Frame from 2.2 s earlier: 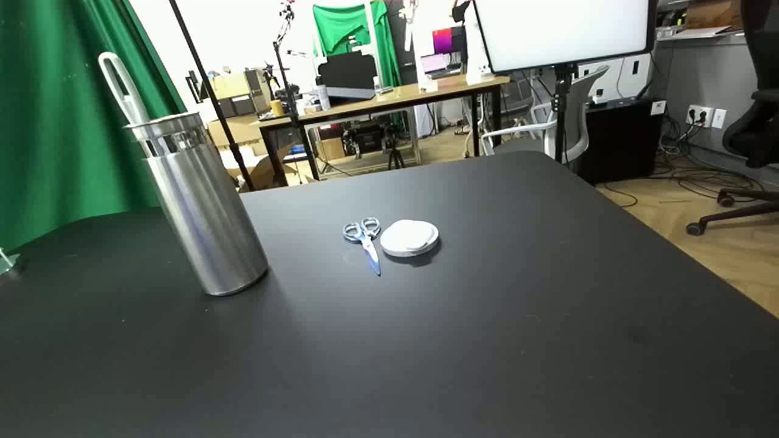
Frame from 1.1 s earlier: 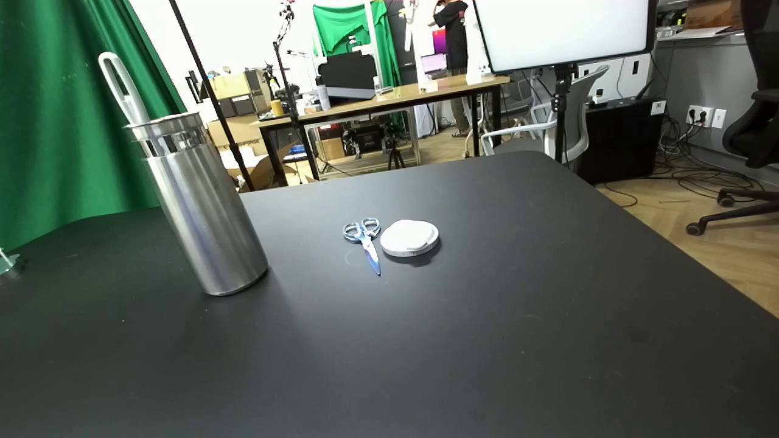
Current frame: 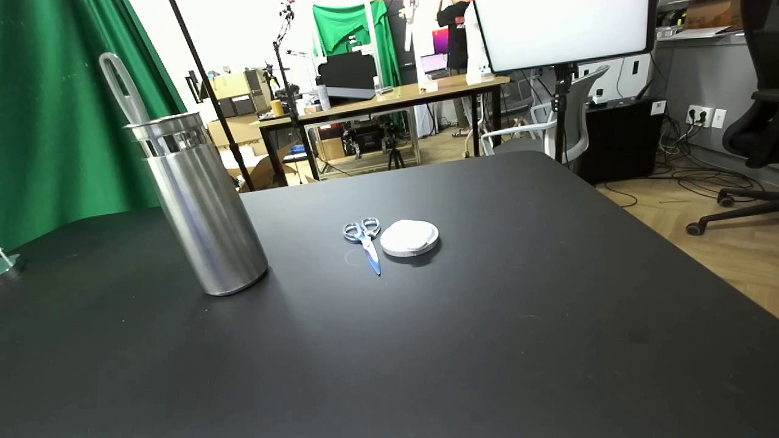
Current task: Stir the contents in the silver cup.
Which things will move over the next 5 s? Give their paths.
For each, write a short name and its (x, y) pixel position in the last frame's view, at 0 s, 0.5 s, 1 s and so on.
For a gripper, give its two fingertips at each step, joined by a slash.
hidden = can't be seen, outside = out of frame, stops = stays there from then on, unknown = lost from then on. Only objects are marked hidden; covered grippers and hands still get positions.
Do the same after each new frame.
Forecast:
black robot gripper: outside outside outside (97, 60)/(145, 59) (95, 63)/(143, 62) (96, 70)/(142, 68) (106, 89)/(146, 88) (115, 101)/(147, 100) (121, 98)/(144, 97) (116, 94)/(143, 93) (91, 86)/(146, 88)

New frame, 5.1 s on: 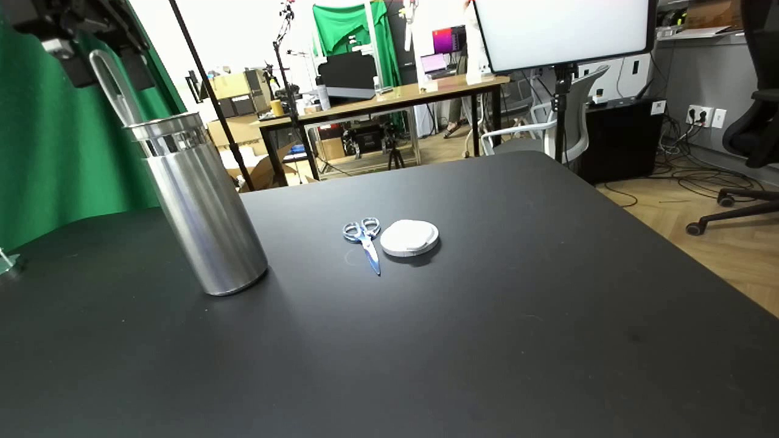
white long-handled brush: (164, 162) (164, 162) (164, 162) (160, 136) (155, 110) (162, 121) (175, 155) (159, 135) (131, 96) (137, 88) (167, 112)
black robot gripper: (88, 85)/(146, 88) (100, 91)/(137, 91) (114, 94)/(125, 90) (98, 60)/(109, 57) (81, 27)/(92, 23) (97, 41)/(108, 37) (136, 87)/(146, 84) outside outside outside (112, 27)/(123, 23)

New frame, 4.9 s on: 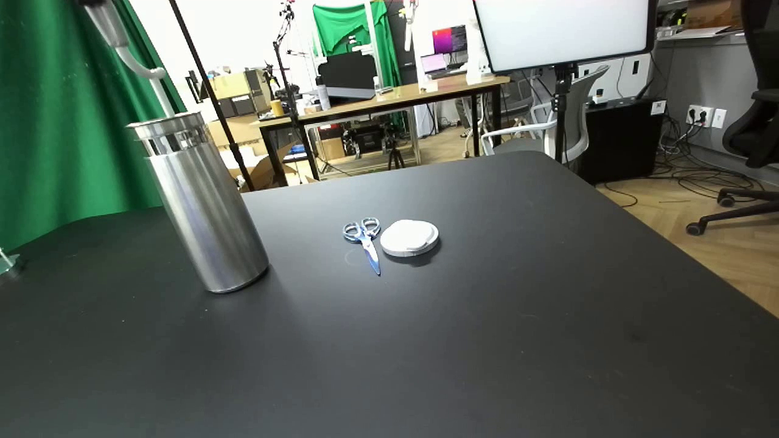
white long-handled brush: (158, 97) (189, 149) (191, 152) (173, 102) (159, 84) (174, 118) (186, 123) (184, 109) (173, 85) (190, 104) (204, 127)
tall silver cup: (203, 202) (211, 198) (211, 198) (217, 195) (222, 191) stops
black robot gripper: (94, 5)/(105, 1) (157, 81)/(168, 77) (161, 84)/(170, 80) (133, 45)/(144, 41) outside (123, 38)/(133, 34) (143, 46)/(153, 42) (156, 51)/(166, 47) outside (143, 20)/(154, 16) (171, 55)/(181, 51)

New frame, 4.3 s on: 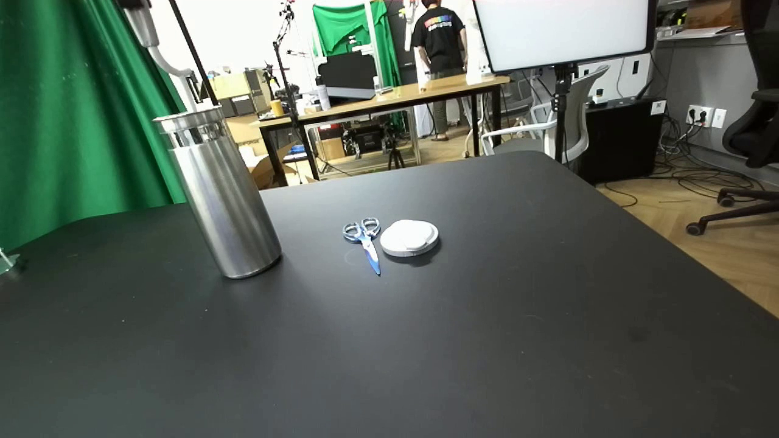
white long-handled brush: (185, 96) (199, 119) (214, 142) (202, 121) (187, 95) (193, 108) (208, 137) (185, 103) (161, 68) (150, 54) (182, 106)
black robot gripper: (134, 8)/(145, 5) (162, 43)/(172, 40) (190, 78)/(199, 75) outside outside (181, 69)/(191, 66) (183, 72)/(193, 68) outside outside outside (155, 45)/(164, 41)

